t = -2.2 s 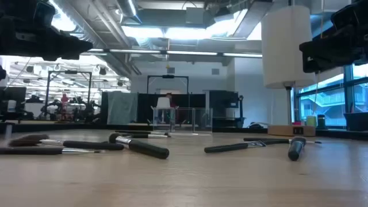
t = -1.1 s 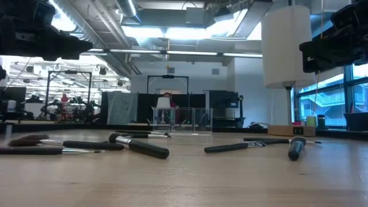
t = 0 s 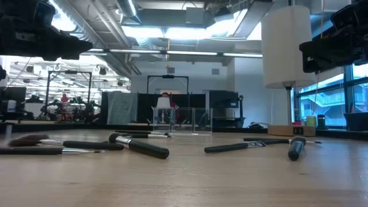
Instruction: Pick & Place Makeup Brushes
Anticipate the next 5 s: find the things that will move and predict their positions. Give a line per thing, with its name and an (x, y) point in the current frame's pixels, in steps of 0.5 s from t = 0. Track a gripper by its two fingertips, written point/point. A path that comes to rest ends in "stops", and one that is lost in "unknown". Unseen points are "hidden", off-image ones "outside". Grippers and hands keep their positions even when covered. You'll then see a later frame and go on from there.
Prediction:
robot's left gripper: (92, 46)/(92, 46) (92, 46)/(92, 46) (92, 46)/(92, 46) (92, 46)/(92, 46) (92, 46)/(92, 46) (92, 46)/(92, 46) (92, 46)/(92, 46) (92, 35)/(92, 35) outside (105, 34)/(105, 34) (139, 45)/(139, 44)
robot's right gripper: (304, 48)/(302, 48) (304, 48)/(302, 48) (303, 48)/(302, 48) (304, 48)/(302, 48) (301, 48)/(300, 48) (302, 48)/(301, 49) (302, 48)/(301, 49) (302, 48)/(301, 49) (292, 41)/(291, 42) (279, 66)/(279, 67) (286, 96)/(287, 97)

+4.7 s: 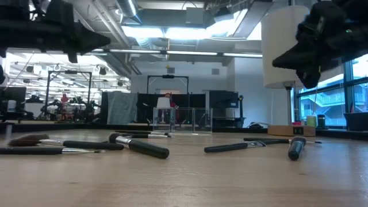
slim black makeup brush: (282, 141) (282, 141) (282, 141) (281, 141) (273, 140) (236, 139) (213, 139) (213, 139) (213, 138) (212, 134) (211, 114)
robot's left gripper: (113, 41)/(113, 41) (160, 52)/(161, 52) (178, 74)/(180, 76) (181, 76)/(183, 77) (189, 79)/(190, 81) (226, 96)/(226, 106) (218, 107)/(218, 112) (229, 117)/(230, 118) (226, 133)/(227, 134) (223, 140)/(224, 141) (221, 133)/(221, 134)
robot's right gripper: (273, 66)/(273, 67) (288, 104)/(288, 105) (302, 144)/(299, 142) (304, 151)/(304, 151) (283, 133)/(284, 135) (251, 112)/(252, 112) (240, 99)/(241, 100) (238, 26)/(238, 27) (253, 19)/(254, 20) stops

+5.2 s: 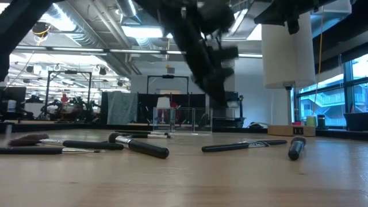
slim black makeup brush: (210, 106) (192, 69) (173, 87) (171, 91) (168, 106) (166, 113) (167, 116) stops
black brush with silver ferrule: (144, 133) (144, 133) (144, 133) (144, 133) (144, 133) (144, 133) (144, 133) (144, 133) (145, 133) (146, 133) (155, 124)
robot's left gripper: (224, 103)/(225, 104) (193, 61)/(194, 61) (178, 82)/(179, 82) (177, 86)/(178, 86) (176, 94)/(177, 94) (175, 87)/(180, 88) (163, 102)/(162, 104) (152, 130)/(150, 133) (152, 137)/(150, 139) (151, 137)/(151, 138) (187, 103)/(187, 103)

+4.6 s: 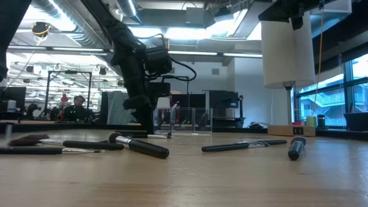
black brush with silver ferrule: (147, 133) (157, 122) (168, 110) (175, 102) (171, 108) (166, 114) stops
fine-tipped black makeup brush: (144, 136) (144, 136) (144, 136) (144, 136) (144, 136) (144, 136) (144, 136) (144, 136) (155, 122) (168, 83) (173, 87)
robot's left gripper: (154, 135)/(154, 135) (194, 95)/(194, 95) (186, 88)/(187, 88) (183, 95)/(184, 96) (178, 98)/(180, 98) (179, 79)/(180, 79) (163, 121)/(163, 123) (151, 138)/(150, 139) (157, 132)/(156, 132) (177, 73)/(178, 74) (177, 85)/(178, 85)
robot's right gripper: (260, 17)/(260, 17) (260, 18)/(261, 19) (261, 20)/(261, 21) (261, 21)/(261, 22) (261, 21)/(261, 22) (260, 19)/(261, 20) (258, 13)/(259, 13) (251, 14)/(251, 14) stops

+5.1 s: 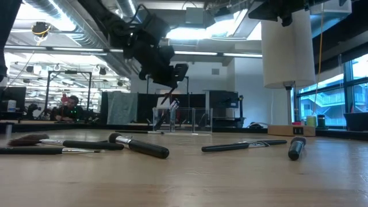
fine-tipped black makeup brush: (173, 90) (166, 108) (165, 113) stops
thick black powder brush: (297, 148) (297, 148) (297, 148) (297, 148) (297, 148) (297, 148) (297, 148) (294, 148) (287, 149) (267, 148) (246, 112)
robot's left gripper: (176, 87)/(177, 87) (173, 91)/(177, 91) (206, 80)/(210, 78) (204, 98)/(208, 97) (201, 98)/(205, 97) (207, 88)/(213, 86) (264, 103)/(275, 102) (287, 140)/(302, 138) (281, 150)/(297, 147) (264, 160)/(274, 160) (259, 142)/(266, 140)
robot's right gripper: (250, 15)/(250, 15) (250, 14)/(251, 15) (253, 14)/(254, 15) (252, 12)/(252, 12) (241, 23)/(241, 24) (260, 69)/(260, 70) (259, 30)/(259, 31) (300, 16)/(299, 17) (298, 12)/(298, 13) (297, 9)/(297, 10) (297, 9)/(297, 10)

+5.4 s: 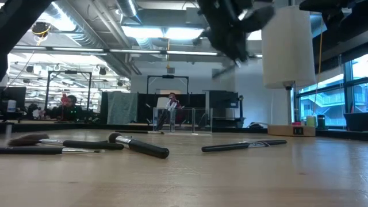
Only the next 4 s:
thick black powder brush: (233, 66) (201, 73) (192, 97) (190, 107) (187, 114) stops
robot's left gripper: (240, 61)/(244, 61) (203, 75)/(206, 76) (198, 91)/(202, 92) (195, 92)/(200, 94) (198, 68)/(204, 70) (185, 59)/(188, 57) (162, 72)/(175, 67) (123, 107)/(147, 109) (115, 124)/(143, 128)
robot's right gripper: (297, 10)/(297, 11) (297, 10)/(297, 11) (298, 16)/(298, 17) (299, 19)/(299, 20) (300, 19)/(299, 20) (299, 18)/(299, 19) (286, 20)/(287, 21) (289, 18)/(289, 19) (290, 17)/(290, 18)

